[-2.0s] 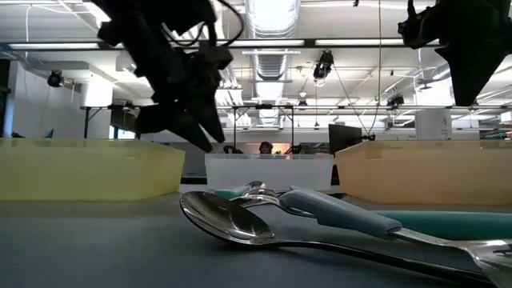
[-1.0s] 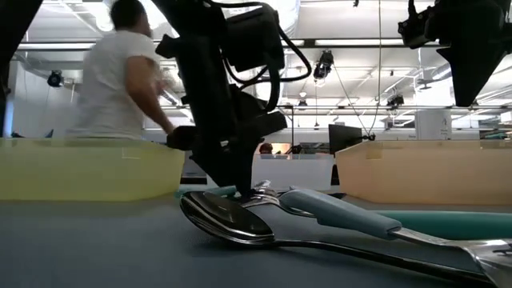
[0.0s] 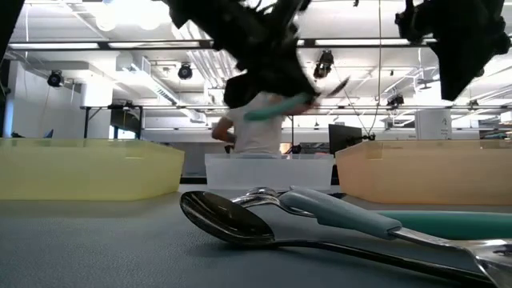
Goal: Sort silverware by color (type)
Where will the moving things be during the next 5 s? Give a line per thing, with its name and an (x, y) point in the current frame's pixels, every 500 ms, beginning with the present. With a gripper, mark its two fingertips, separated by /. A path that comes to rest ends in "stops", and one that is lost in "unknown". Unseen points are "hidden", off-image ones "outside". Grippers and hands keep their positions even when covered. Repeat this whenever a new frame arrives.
teal-handled fork: (298, 102) (336, 74) (368, 78) (390, 129) (413, 181) (407, 184) stops
all-metal fork: (262, 194) (262, 194) (262, 194) (262, 194) (262, 194) (262, 194) (262, 194) (262, 194) (262, 194) (257, 194) (255, 171)
robot's left gripper: (320, 93)/(322, 91) (354, 57)/(355, 54) (389, 52)/(390, 49) (417, 55)/(421, 45) (415, 32)/(412, 5) (333, 136)/(336, 119) (272, 161)/(280, 154) (262, 176)/(274, 169) (263, 184)/(276, 179) (255, 206)/(267, 204) (267, 190)/(267, 190)
robot's right gripper: (444, 97)/(448, 97) (374, 24)/(377, 30) (359, 13)/(362, 19) (360, 15)/(362, 21) (360, 15)/(363, 21) (374, 30)/(377, 35) (379, 40)/(382, 44) stops

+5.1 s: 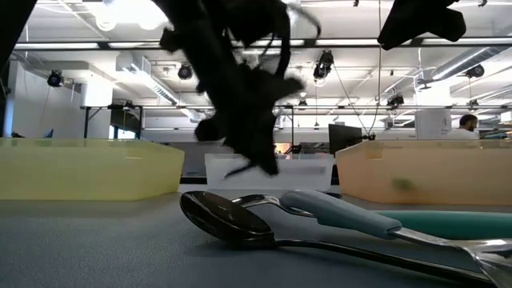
all-metal fork: (254, 165) (263, 138) (245, 140) hidden hidden hidden hidden hidden hidden hidden hidden
robot's left gripper: (279, 169)/(279, 169) (279, 135)/(279, 135) (256, 143)/(257, 143) (276, 134)/(280, 127) (297, 127)/(305, 123) (309, 166)/(320, 162) (322, 179)/(335, 174) (313, 178)/(335, 173) (310, 177)/(332, 172) (318, 208)/(342, 207) (306, 222)/(307, 223)
robot's right gripper: (381, 43)/(384, 47) (381, 43)/(384, 48) (382, 44)/(385, 49) (379, 44)/(383, 48) (382, 47)/(386, 51) (388, 50)/(391, 53) (391, 52)/(394, 56) stops

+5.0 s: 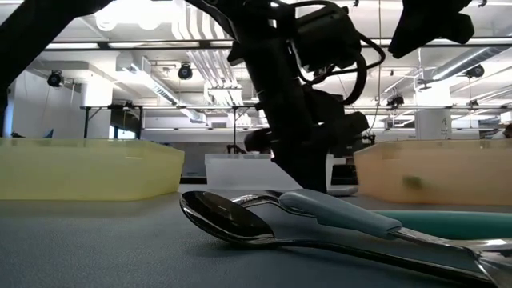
gray-handled utensil: (314, 192) (238, 163) (163, 134) (107, 128) (79, 155) (51, 183) (40, 194) stops
robot's left gripper: (306, 222)/(307, 223) (281, 171)/(281, 171) (185, 93)/(185, 93) (97, 126)/(99, 125) (119, 108)/(121, 103) (136, 89)/(136, 82) (171, 58)/(175, 46) (176, 39)/(179, 23) (175, 41)/(178, 25) (175, 41)/(178, 26) (176, 47)/(179, 33)
robot's right gripper: (392, 52)/(395, 56) (399, 58)/(402, 61) (409, 73)/(413, 75) (418, 82)/(424, 85) (465, 86)/(472, 90) outside outside outside outside outside outside

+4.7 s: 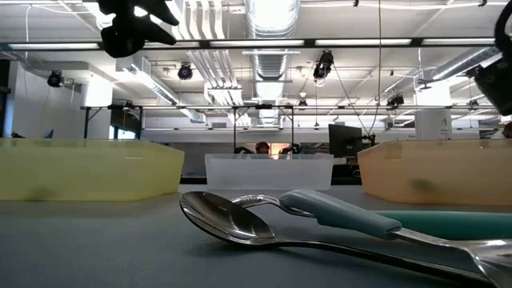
gray-handled spoon: hidden hidden hidden hidden hidden hidden hidden hidden (286, 50) (261, 35) (260, 36)
robot's left gripper: (175, 42)/(178, 26) (176, 47)/(179, 33) (176, 47)/(179, 33) (176, 48)/(179, 34) (175, 48)/(178, 34) (175, 48)/(178, 35) (178, 58)/(181, 44) (230, 38)/(230, 20) (259, 40)/(261, 25) (257, 34)/(260, 22) (261, 30)/(264, 20)
robot's right gripper: outside outside outside outside outside outside outside (437, 94)/(439, 96) (295, 62)/(297, 64) (261, 42)/(263, 43) (259, 41)/(261, 42)

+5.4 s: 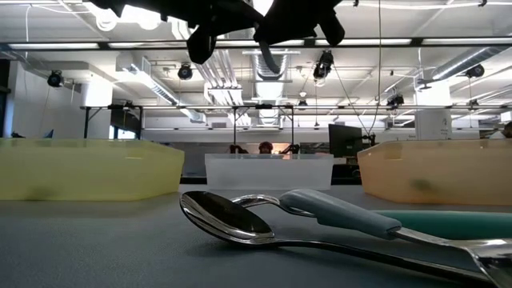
gray-handled spoon: (261, 34) (212, 52) (96, 106) (98, 149) (110, 195) stops
robot's left gripper: (263, 22)/(263, 22) (226, 47)/(226, 47) (102, 99)/(102, 99) (99, 102)/(97, 99) (134, 100)/(133, 93) (135, 108)/(134, 102) (136, 111)/(136, 105) stops
robot's right gripper: (260, 38)/(263, 40) (309, 20)/(315, 36) (455, 67)/(453, 83) outside outside outside outside outside outside outside outside

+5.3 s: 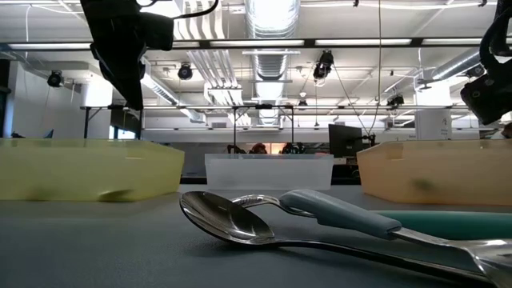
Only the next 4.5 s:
teal-handled fork: (422, 186) (422, 186) (422, 186) (422, 186) (415, 186) (412, 186) (410, 186) (404, 186) stops

